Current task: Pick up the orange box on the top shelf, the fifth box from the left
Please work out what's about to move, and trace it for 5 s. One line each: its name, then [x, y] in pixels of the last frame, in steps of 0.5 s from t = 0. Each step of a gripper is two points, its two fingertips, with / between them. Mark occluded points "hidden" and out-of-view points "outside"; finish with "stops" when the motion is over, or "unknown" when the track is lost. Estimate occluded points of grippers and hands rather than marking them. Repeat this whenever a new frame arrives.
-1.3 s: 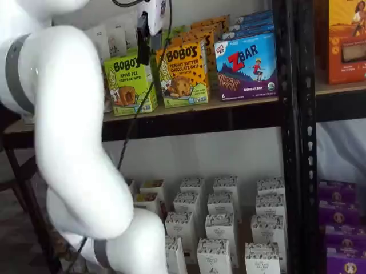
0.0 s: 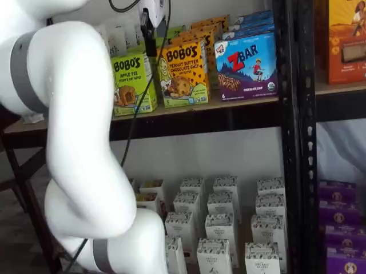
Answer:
gripper: [154, 54]/[163, 36] [158, 51]/[166, 35] [163, 47]/[171, 31] [166, 47]/[174, 33] [166, 50]/[174, 38] [169, 55]/[176, 44] [170, 58]/[178, 47] [169, 62]/[177, 51] [169, 64]/[177, 53] [168, 66]/[176, 56] [169, 66]/[174, 58]

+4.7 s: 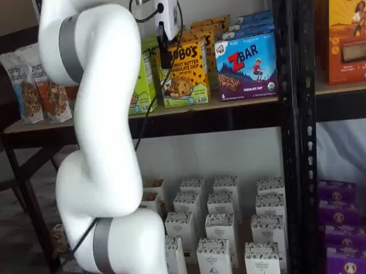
orange Bobo's peanut butter chocolate chip box: [184, 74] [184, 74] [183, 74] [183, 74] [182, 74] [181, 74] [174, 74] [168, 76] [163, 78] [157, 86] [153, 100]
gripper: [168, 66]/[175, 57] [169, 65]/[174, 59] [169, 65]/[174, 58] [169, 65]/[173, 59] [169, 64]/[172, 61] [169, 64]/[171, 61] [162, 63]/[165, 61] [152, 65]/[154, 62] [149, 66]/[151, 63] [141, 74]/[144, 70] [138, 89]/[141, 85]

